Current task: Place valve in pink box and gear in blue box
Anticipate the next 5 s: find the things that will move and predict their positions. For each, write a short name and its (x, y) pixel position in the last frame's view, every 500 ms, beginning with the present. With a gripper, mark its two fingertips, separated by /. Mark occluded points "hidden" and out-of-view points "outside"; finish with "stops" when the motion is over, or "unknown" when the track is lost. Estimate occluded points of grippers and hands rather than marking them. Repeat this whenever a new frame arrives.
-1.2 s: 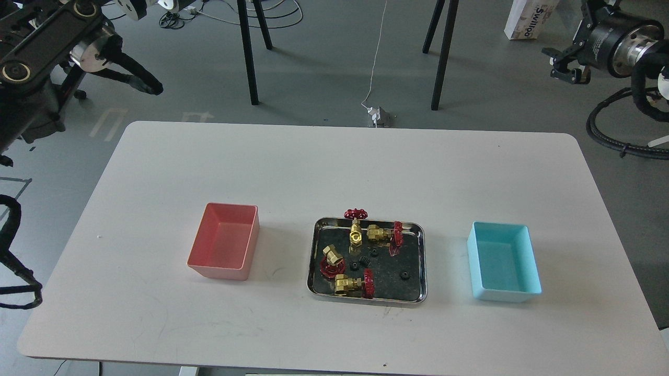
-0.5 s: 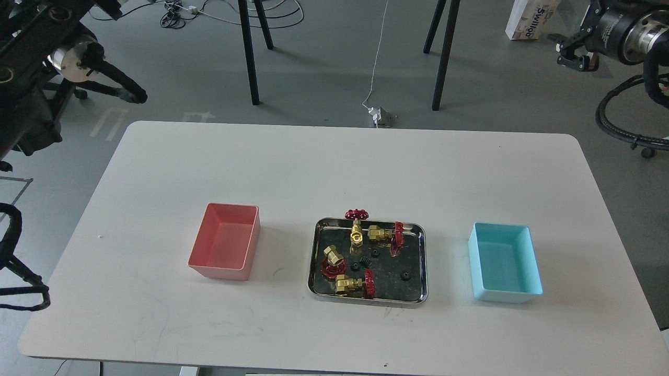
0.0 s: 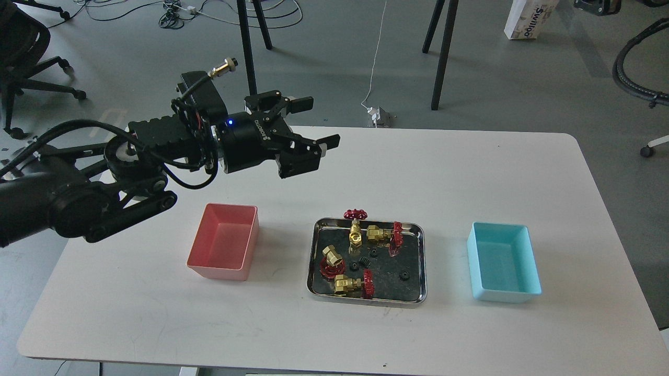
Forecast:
brass valve with red handwheel: (332, 262) (332, 262) (332, 262) (332, 262) (324, 241) (276, 211) (218, 223) (223, 243) (225, 259) stops
robot's left gripper: (331, 135)/(306, 103) (337, 238)/(319, 201) (349, 252)/(327, 220) (347, 264)/(331, 242) (339, 245)/(337, 242) (250, 182)/(246, 180) (216, 212)/(209, 209) (229, 224)/(202, 215) (154, 12)/(139, 42) outside outside
robot's right gripper: outside outside outside outside outside outside outside outside outside/(463, 37) (377, 200)/(414, 185) (394, 287)/(421, 260)

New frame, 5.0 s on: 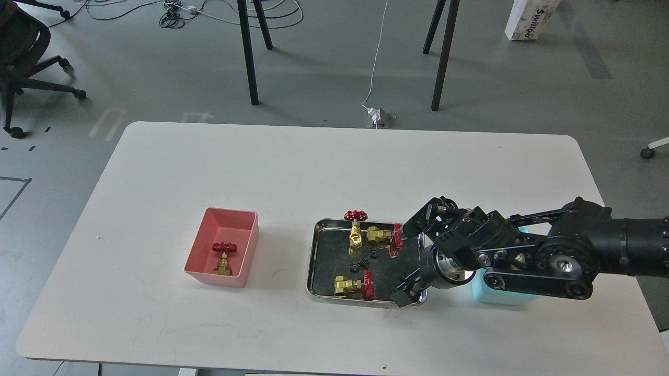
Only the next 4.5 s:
small black gear: (405, 276) hidden hidden hidden (393, 290) (401, 277) (454, 233) (490, 270) (482, 275) (479, 277)
robot's right gripper: (393, 288)/(420, 261) (375, 290)/(398, 263) (380, 287)/(402, 261) (387, 280)/(405, 260) (393, 273)/(401, 265) (387, 261)/(388, 259) (463, 216)/(465, 215) (479, 265)/(513, 248) (452, 107)/(489, 118) outside/(519, 1)

